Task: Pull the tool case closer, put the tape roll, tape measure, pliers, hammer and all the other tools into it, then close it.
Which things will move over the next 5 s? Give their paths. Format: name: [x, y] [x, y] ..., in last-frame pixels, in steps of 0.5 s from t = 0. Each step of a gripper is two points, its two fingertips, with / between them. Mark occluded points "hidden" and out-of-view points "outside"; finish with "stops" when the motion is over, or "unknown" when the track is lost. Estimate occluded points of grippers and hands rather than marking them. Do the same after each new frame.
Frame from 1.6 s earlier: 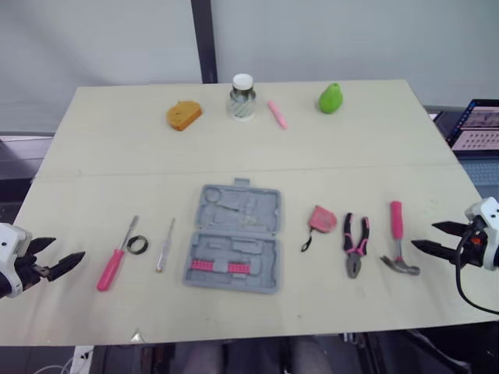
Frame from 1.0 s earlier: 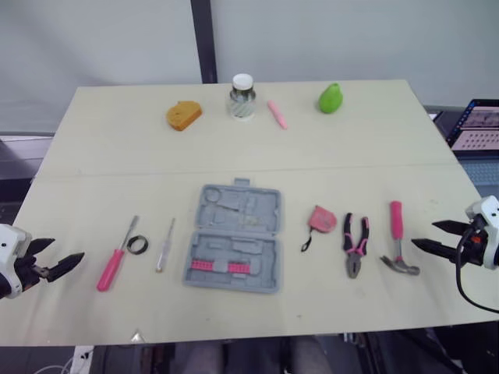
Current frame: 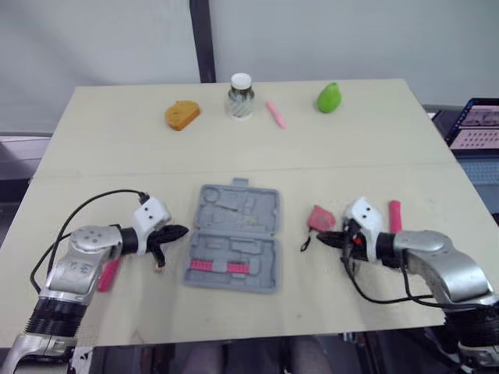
grey tool case: [235, 238] [239, 240] [243, 243] [242, 277] [243, 291] [243, 295] [243, 298] stops
left gripper: [189, 228]/[189, 231] [198, 231]/[198, 233] [207, 234]/[207, 236] [203, 267]/[203, 269] [201, 282]/[201, 284] [201, 286]/[201, 288] [200, 290]/[200, 292] [200, 291]/[200, 294] [200, 291]/[200, 294] [194, 291]/[194, 294] [121, 244]/[138, 254]
right gripper: [317, 235]/[317, 238] [298, 237]/[298, 239] [280, 239]/[280, 241] [281, 266]/[281, 269] [282, 279]/[282, 281] [282, 282]/[282, 284] [282, 285]/[282, 287] [282, 286]/[282, 288] [282, 287]/[282, 289] [292, 283]/[292, 285] [367, 242]/[362, 248]

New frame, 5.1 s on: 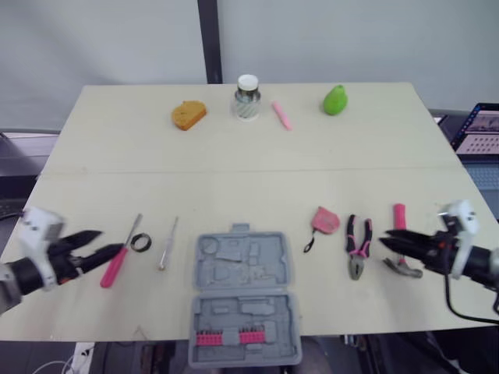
black tape roll: [137, 245] [137, 245] [137, 245] [137, 245] [137, 245] [137, 245] [137, 245] [137, 245] [135, 245] [160, 231] [191, 231]
left gripper: [103, 232]/[125, 245] [75, 236]/[103, 245] [87, 233]/[112, 248] [131, 232]/[144, 253] [133, 241]/[142, 252] [134, 244]/[142, 253] [135, 246]/[142, 256] [137, 247]/[143, 258] [139, 247]/[142, 253] [165, 234]/[167, 237] [195, 234]/[196, 238]
right gripper: [385, 232]/[379, 239] [418, 216]/[400, 225] [375, 210]/[359, 232] [275, 217]/[272, 257] [263, 218]/[258, 257] [259, 217]/[255, 257] [259, 221]/[254, 261] [258, 224]/[253, 263] [258, 224]/[253, 263] [268, 225]/[263, 265] [283, 222]/[277, 262]

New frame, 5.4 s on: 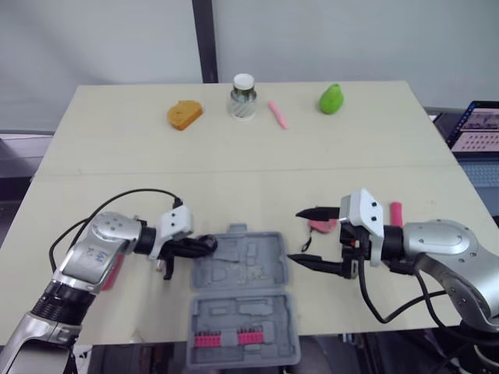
left gripper: [211, 246]/[212, 250] [208, 248]/[210, 252] [209, 249]/[211, 252] [209, 237]/[212, 247] [210, 226]/[214, 241] [210, 224]/[215, 239] [210, 235]/[215, 242] [210, 239]/[215, 244] [210, 238]/[216, 245] [209, 237]/[216, 246] [207, 235]/[214, 244]

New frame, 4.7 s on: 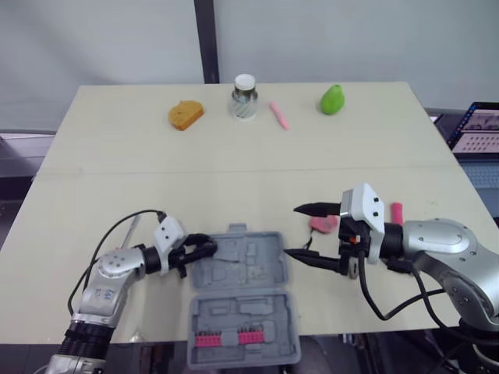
left gripper: [209, 237]/[217, 246] [205, 234]/[213, 243] [181, 232]/[189, 239] [77, 241]/[88, 244] [38, 252]/[68, 258] [143, 231]/[165, 254] [235, 221]/[242, 258] [238, 223]/[246, 261] [241, 226]/[250, 264] [244, 227]/[252, 265] [246, 226]/[254, 264]
right gripper: [293, 210]/[283, 250] [294, 210]/[283, 250] [319, 212]/[305, 247] [434, 229]/[409, 242] [461, 233]/[433, 240] [387, 226]/[361, 237] [337, 236]/[309, 242] [320, 231]/[298, 239] [310, 228]/[294, 236] [308, 227]/[297, 234] [306, 228]/[298, 233]

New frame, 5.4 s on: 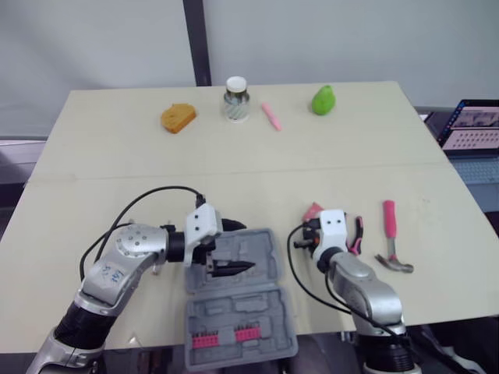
pink tape measure: [316, 217] [311, 250] [317, 277] [319, 285] [320, 286] [320, 286] [320, 285] [320, 284] [320, 283] [290, 247] [274, 244]
left gripper: [247, 227]/[256, 264] [232, 251]/[233, 291] [228, 261]/[225, 302] [233, 261]/[232, 305] [241, 264]/[241, 313] [244, 270]/[243, 318] [245, 268]/[246, 316] [246, 265]/[248, 313] [246, 262]/[249, 309] [219, 252]/[234, 289] [219, 247]/[236, 283]
right gripper: [306, 229]/[303, 232] [317, 271]/[314, 273] [322, 298]/[316, 300] [327, 289]/[320, 306] [330, 267]/[330, 306] [320, 268]/[325, 305] [319, 267]/[322, 302] [318, 267]/[319, 299] [317, 267]/[316, 297] [294, 234]/[293, 259] [279, 232]/[278, 254]

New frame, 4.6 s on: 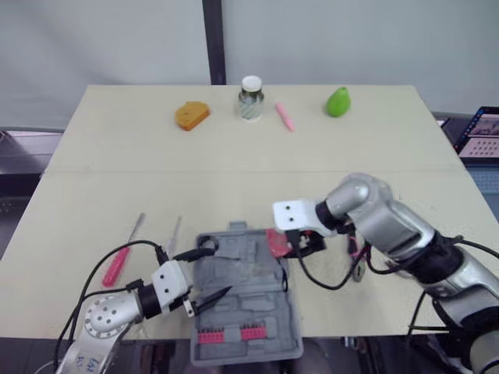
pink tape measure: [280, 244] [272, 244] [267, 243] [265, 244] stops
left gripper: [216, 251]/[232, 286] [220, 246]/[237, 283] [221, 246]/[239, 282] stops
right gripper: [285, 232]/[284, 256] [278, 231]/[277, 254] [272, 231]/[271, 254] [270, 231]/[269, 255] [268, 231]/[267, 255] [267, 229]/[267, 255] [263, 221]/[264, 253] [258, 220]/[258, 242] [256, 229]/[256, 250] [254, 233]/[253, 246] [255, 232]/[254, 244]

